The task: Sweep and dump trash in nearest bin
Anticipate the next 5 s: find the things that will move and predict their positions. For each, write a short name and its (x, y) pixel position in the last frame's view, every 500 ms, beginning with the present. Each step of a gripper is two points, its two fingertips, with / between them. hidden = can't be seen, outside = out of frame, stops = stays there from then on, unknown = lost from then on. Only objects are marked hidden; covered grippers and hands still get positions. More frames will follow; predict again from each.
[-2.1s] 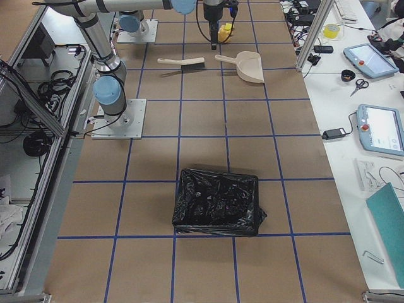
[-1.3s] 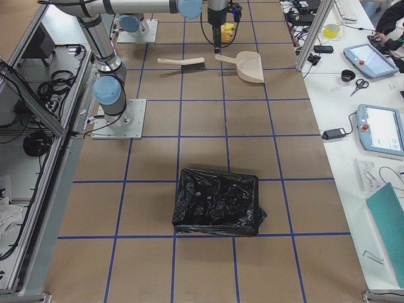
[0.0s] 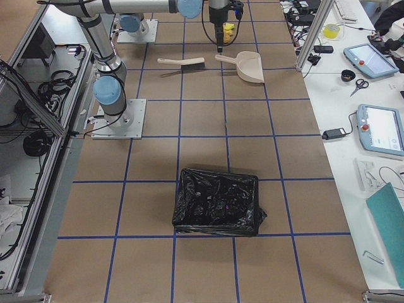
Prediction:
beige dustpan: (246, 66) (246, 66) (246, 66) (246, 66) (246, 66) (246, 66) (246, 66) (246, 67) (246, 68) (254, 48) (263, 25)
robot's left gripper: outside outside outside (252, 11)/(252, 19) (246, 33)/(246, 42) (237, 47)/(235, 56) (230, 54)/(227, 63) (227, 57)/(225, 63) (226, 59)/(225, 62) (234, 49)/(233, 52) (247, 19)/(245, 22)
robot's right gripper: (219, 40)/(220, 51) (218, 41)/(219, 52) (210, 37)/(212, 49) (197, 36)/(199, 48) (186, 43)/(188, 54) (181, 51)/(184, 62) (181, 55)/(184, 65) (176, 63)/(179, 71) (174, 60)/(176, 67) (173, 61)/(174, 65) (174, 62)/(174, 64)

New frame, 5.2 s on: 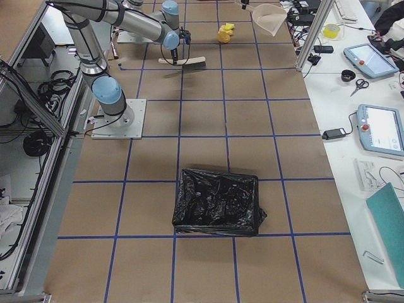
beige hand brush with black bristles: (186, 62) (192, 54) (199, 49) (207, 45) (212, 43) (211, 42) (212, 40) (214, 38) (218, 35) (222, 32) (225, 27)
beige dustpan: (266, 17) (250, 9) (240, 7) (234, 10) (230, 12) (229, 13) stops
orange-yellow lump: (223, 38) (223, 38) (223, 38) (223, 38) (223, 38) (223, 38) (223, 36) (224, 34) (226, 31) (227, 28) hidden
yellow sponge piece: (230, 27) (230, 27) (230, 27) (230, 27) (230, 27) (230, 27) (230, 27) (230, 26) (229, 24) (229, 21) (228, 18)
small golden bread piece: (226, 31) (226, 31) (226, 31) (226, 31) (226, 31) (226, 31) (226, 31) (226, 30) (227, 27) (228, 25) (229, 21)
robot's left gripper: (246, 10)/(244, 12) outside outside outside outside outside outside stops
robot's right gripper: (174, 61)/(175, 64) (179, 55)/(179, 58) (187, 47)/(187, 49) (193, 46)/(193, 48) (202, 37)/(202, 40) (201, 37)/(200, 39) (201, 36)/(201, 38) (203, 33)/(202, 35) (208, 30)/(207, 32) (210, 28)/(209, 31) (212, 23)/(211, 26)

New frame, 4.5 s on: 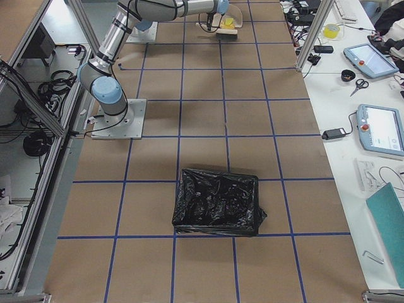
beige hand brush with black bristles: (222, 32) (225, 27) (227, 23) (228, 19) (228, 14) (227, 12) (226, 12) (225, 12) (223, 20) (222, 31) (218, 41)
orange-yellow lump: (227, 28) hidden hidden hidden (230, 20) (230, 20) (230, 20) (231, 21) hidden hidden hidden
yellow sponge piece: (229, 21) (228, 18) (227, 15) (227, 13) hidden hidden hidden hidden hidden hidden hidden
small golden bread piece: (228, 25) (229, 21) (229, 18) hidden (223, 18) (223, 18) (222, 18) (223, 19) hidden hidden hidden
robot's left gripper: (227, 1)/(223, 0) (227, 1)/(223, 0) (227, 1)/(223, 1) (227, 1)/(223, 1) (228, 1)/(223, 1) (228, 2)/(223, 1) (228, 2)/(224, 1) (228, 2)/(224, 1) outside outside outside
robot's right gripper: (210, 29)/(209, 31) (211, 23)/(211, 26) (213, 17)/(212, 20) (213, 14)/(212, 17) (212, 8)/(212, 11) (211, 6)/(210, 9) (210, 8)/(209, 11) (209, 7)/(209, 11) (217, 11)/(216, 14) (217, 27)/(217, 30) (202, 41)/(202, 44)

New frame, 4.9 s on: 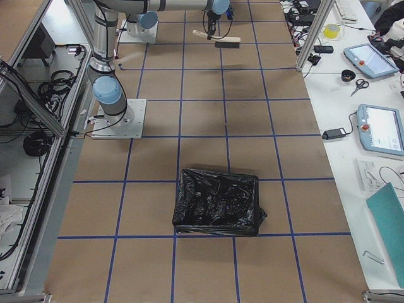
beige hand brush with black bristles: (220, 40) (210, 46) (200, 52) (192, 58) (190, 63) stops
robot's right gripper: (206, 38)/(206, 41) (188, 50)/(187, 53) (182, 53)/(181, 56) (180, 56)/(180, 59) (179, 60)/(179, 63) (179, 62)/(179, 64) (180, 61)/(180, 65) (181, 55)/(182, 65) (193, 41)/(194, 51) (217, 31)/(219, 41) (238, 42)/(241, 54)

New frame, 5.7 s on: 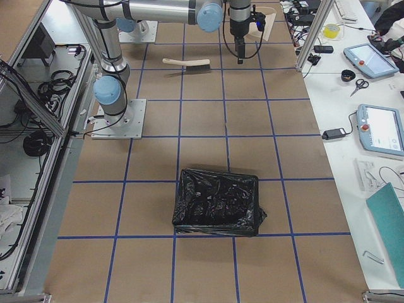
beige dustpan: (259, 22) (253, 35) (247, 48) (241, 61) (241, 64) (241, 65) stops
robot's left gripper: (230, 25)/(229, 29) (225, 42)/(224, 45) (222, 50)/(221, 54) (219, 56)/(219, 59) (219, 58)/(219, 61) (221, 59)/(220, 62) (221, 60)/(221, 63) (222, 57)/(222, 63) (225, 43)/(225, 52) (234, 16)/(236, 23) outside
robot's right gripper: (237, 45)/(239, 58) (230, 41)/(233, 53) (228, 42)/(232, 54) (227, 43)/(231, 54) (226, 43)/(230, 55) (225, 45)/(229, 56) stops

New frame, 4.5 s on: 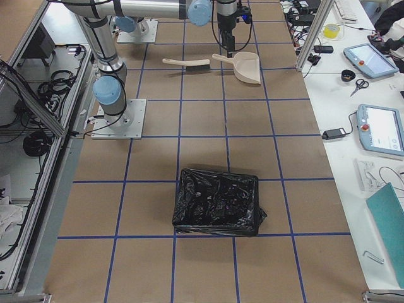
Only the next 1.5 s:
robot's left gripper: (234, 17)/(236, 24) outside/(232, 0) outside outside

